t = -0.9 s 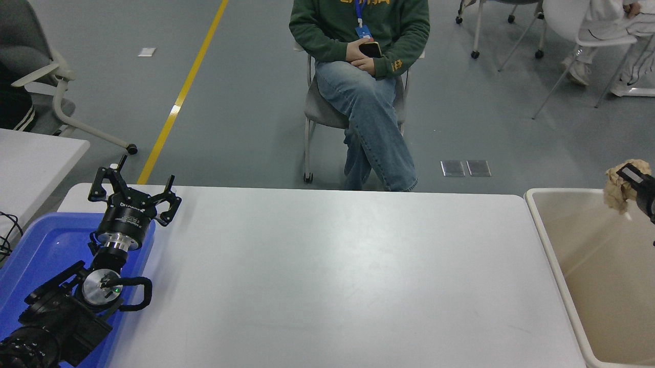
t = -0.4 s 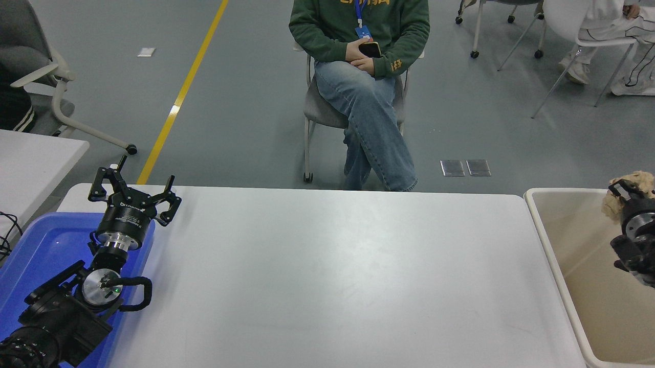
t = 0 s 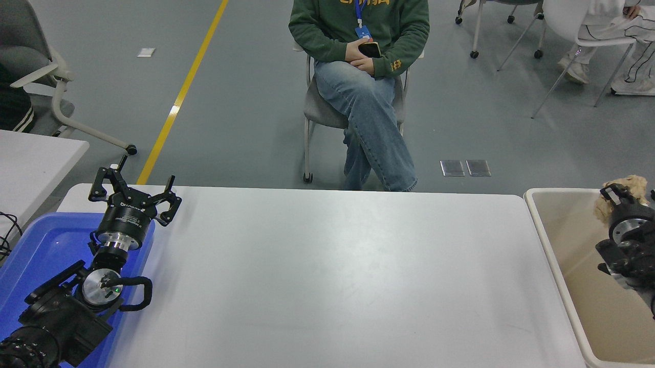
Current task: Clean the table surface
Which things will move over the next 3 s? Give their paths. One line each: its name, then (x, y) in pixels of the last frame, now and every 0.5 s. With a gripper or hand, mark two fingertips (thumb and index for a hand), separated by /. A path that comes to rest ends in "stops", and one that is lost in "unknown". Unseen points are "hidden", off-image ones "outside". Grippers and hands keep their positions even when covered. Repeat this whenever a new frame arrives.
crumpled brown paper: (621, 199) (600, 287) hidden hidden hidden hidden hidden
left hand: (372, 40)/(372, 56) (372, 40)/(372, 56) (372, 40)/(372, 56) (369, 38)/(372, 53) (369, 41)/(371, 57) (366, 59)/(367, 77) (365, 91)/(366, 114)
right hand: (360, 57)/(351, 62) (360, 57)/(351, 62) (360, 57)/(351, 62) (362, 54)/(353, 59) (362, 59)/(353, 65) (359, 78)/(349, 85) (372, 125)/(368, 137)
robot's right gripper: (612, 175)/(643, 205) (617, 176)/(644, 209) (619, 174)/(641, 209) (592, 152)/(598, 190) (539, 127)/(532, 166) (486, 131)/(464, 166) (467, 136)/(432, 163)

